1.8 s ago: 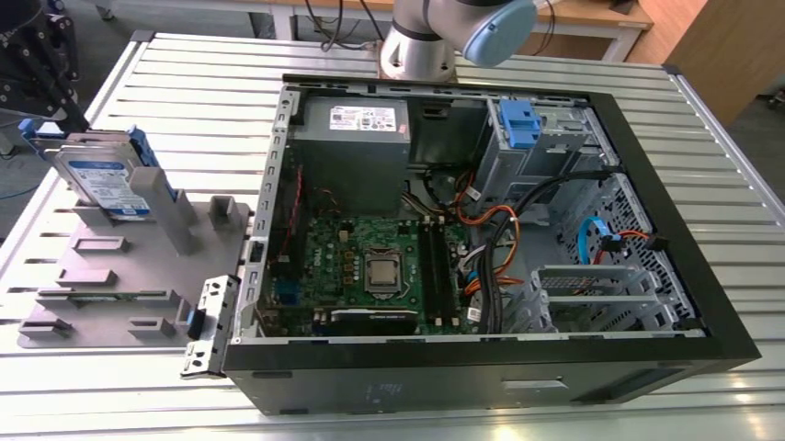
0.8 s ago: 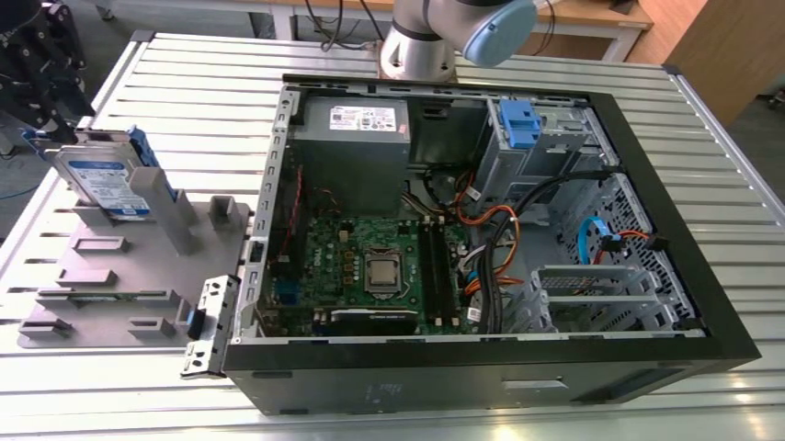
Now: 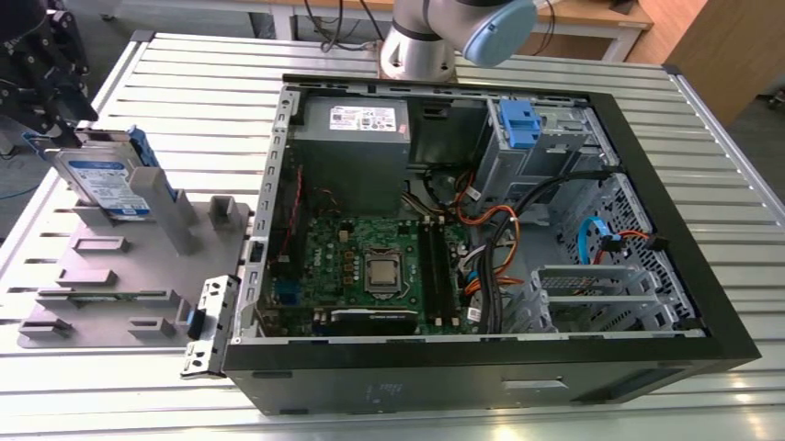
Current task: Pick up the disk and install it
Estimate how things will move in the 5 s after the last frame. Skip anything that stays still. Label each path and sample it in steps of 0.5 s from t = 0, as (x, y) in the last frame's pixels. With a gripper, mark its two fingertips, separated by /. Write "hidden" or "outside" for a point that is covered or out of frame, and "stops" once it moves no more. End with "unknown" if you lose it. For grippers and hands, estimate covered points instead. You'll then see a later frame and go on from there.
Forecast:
gripper: (91, 121)/(75, 146) (93, 125)/(78, 150) (96, 130)/(81, 155) (100, 136)/(85, 161) (101, 139)/(88, 163) stops

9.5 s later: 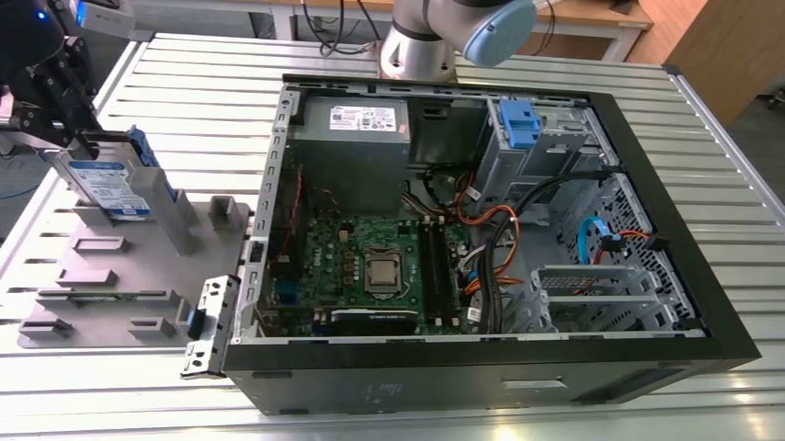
hard disk in blue caddy: (110, 175) (109, 173) (108, 170) (106, 168) (106, 167) (106, 167) (106, 167) (106, 167) (103, 163) (99, 158) (93, 150)
gripper: (100, 141)/(91, 157) (100, 141)/(91, 157) (99, 140)/(91, 157) (96, 135)/(87, 151) (93, 132)/(84, 148) (93, 131)/(84, 148) (93, 131)/(84, 148) (93, 131)/(84, 147) (92, 129)/(83, 146) (86, 121)/(77, 138) (79, 110)/(69, 127)

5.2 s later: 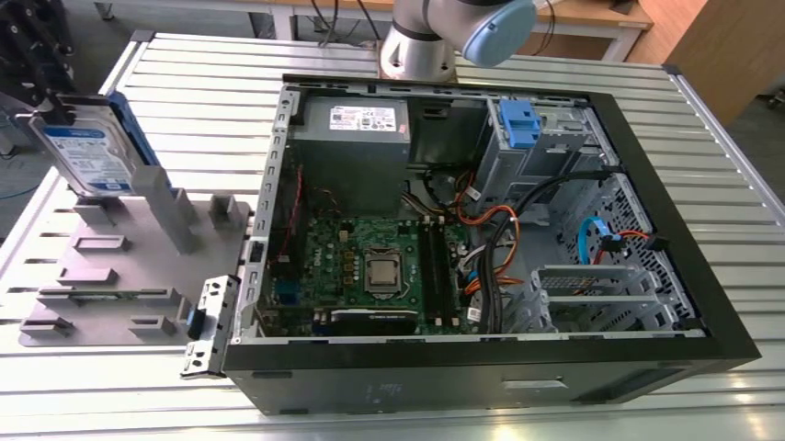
hard disk in blue caddy: (91, 147) (90, 146) (89, 144) (87, 143) (84, 138) (83, 135) (82, 134) (81, 133) (79, 131) stops
gripper: (77, 106)/(66, 123) (74, 102)/(64, 119) (74, 102)/(64, 119) (73, 101)/(63, 117) (70, 95)/(59, 112) (68, 93)/(57, 110) (67, 92)/(56, 108) (66, 91)/(55, 107) (65, 89)/(54, 106) (63, 86)/(52, 103) (61, 82)/(49, 99)

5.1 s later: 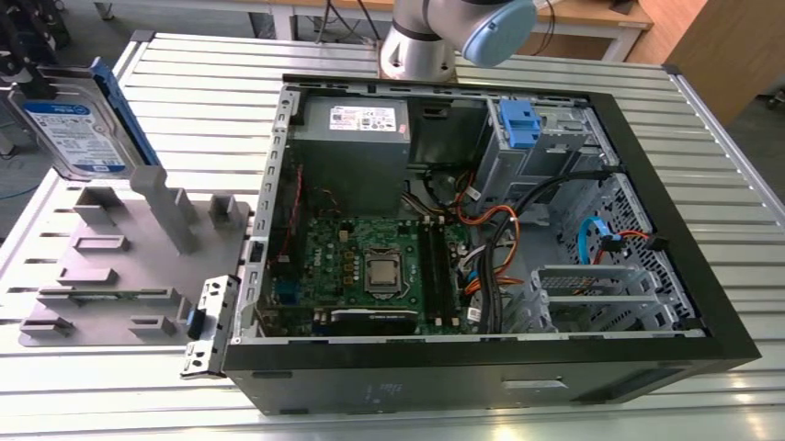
hard disk in blue caddy: (75, 125) (69, 118) (64, 110) (58, 101) (51, 92) (44, 82) (38, 72) (31, 61) (25, 52) (20, 45) (15, 37)
gripper: (60, 81)/(48, 98) (55, 73)/(43, 90) (48, 63)/(35, 80) (40, 52)/(27, 69) (33, 40)/(19, 57) (24, 28)/(10, 45) (16, 15)/(0, 32) outside outside outside outside

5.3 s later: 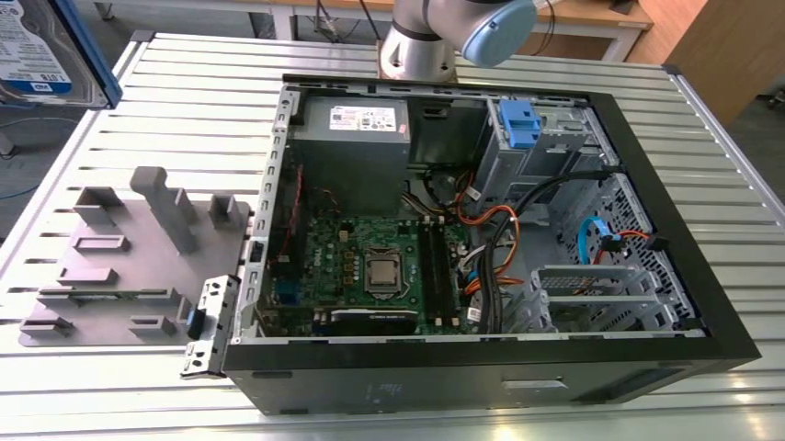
hard disk in blue caddy: (12, 33) (15, 33) (18, 33) (21, 33) (28, 33) (37, 34) (47, 34) (57, 34) (68, 34) (78, 35) (85, 36)

